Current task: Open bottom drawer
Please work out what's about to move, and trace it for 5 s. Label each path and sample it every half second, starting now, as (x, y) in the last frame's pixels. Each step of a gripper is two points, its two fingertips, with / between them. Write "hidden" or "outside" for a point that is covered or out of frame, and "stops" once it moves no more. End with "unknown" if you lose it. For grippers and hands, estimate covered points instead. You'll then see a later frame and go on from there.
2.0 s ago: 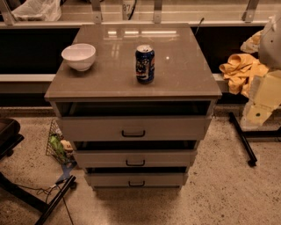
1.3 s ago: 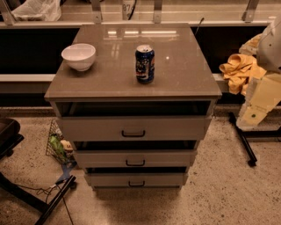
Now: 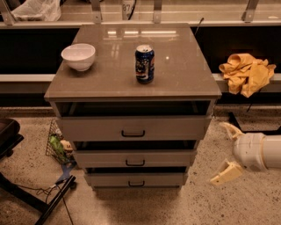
robot gripper with yellow fingers: (220, 124)/(209, 182) (217, 133)/(205, 189) (213, 136)/(201, 192) (201, 153)/(187, 205) (191, 167)/(177, 216) (181, 172)/(167, 217) (177, 174)/(164, 218) (175, 172)/(161, 214) (173, 170)/(159, 209) (171, 167)/(158, 204) (170, 167)/(157, 203)

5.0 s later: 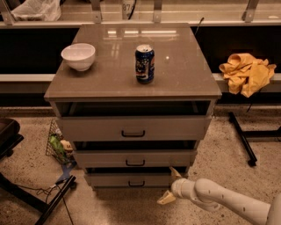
grey drawer with black handle: (136, 177) (136, 177) (136, 177) (136, 177) (136, 177) (136, 179) (136, 180) (136, 182) (136, 185) (136, 186) (136, 189)
robot gripper with yellow fingers: (170, 167)/(157, 203) (171, 168)/(159, 201) (168, 168)/(156, 200) (166, 169)/(155, 198) (163, 171)/(155, 191) (161, 173)/(157, 185) (159, 177)/(156, 185) (160, 180)/(159, 188) (160, 185)/(159, 193) (162, 187)/(162, 195) (163, 193)/(162, 202)

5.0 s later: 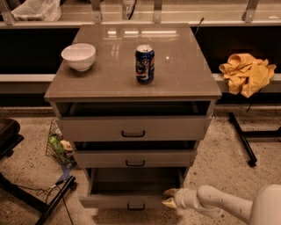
robot gripper with yellow fingers: (163, 193)/(162, 202) (164, 194)/(163, 202) (166, 199)/(165, 207) (166, 201)/(165, 208) (167, 202)/(166, 210) (166, 203)/(166, 209) (165, 200)/(164, 203) (162, 190)/(162, 193) (162, 179)/(161, 183) (166, 174)/(166, 177) (170, 176)/(170, 179)

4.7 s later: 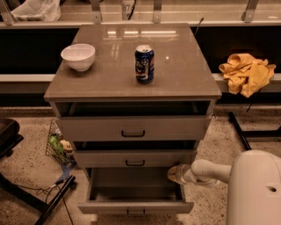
grey drawer with black handle: (136, 192) (136, 192) (136, 192) (136, 192) (136, 193) (136, 195) (136, 198) (136, 201) (136, 203) stops
robot gripper with yellow fingers: (168, 173)/(168, 176) (172, 177)/(172, 181) (166, 183)/(166, 186) (159, 188)/(159, 191) (160, 191)/(160, 195) (162, 197)/(162, 200) (165, 206)/(165, 209) (167, 211)/(166, 215) (167, 216)/(167, 219) (168, 221)/(167, 223) (167, 221)/(167, 223)

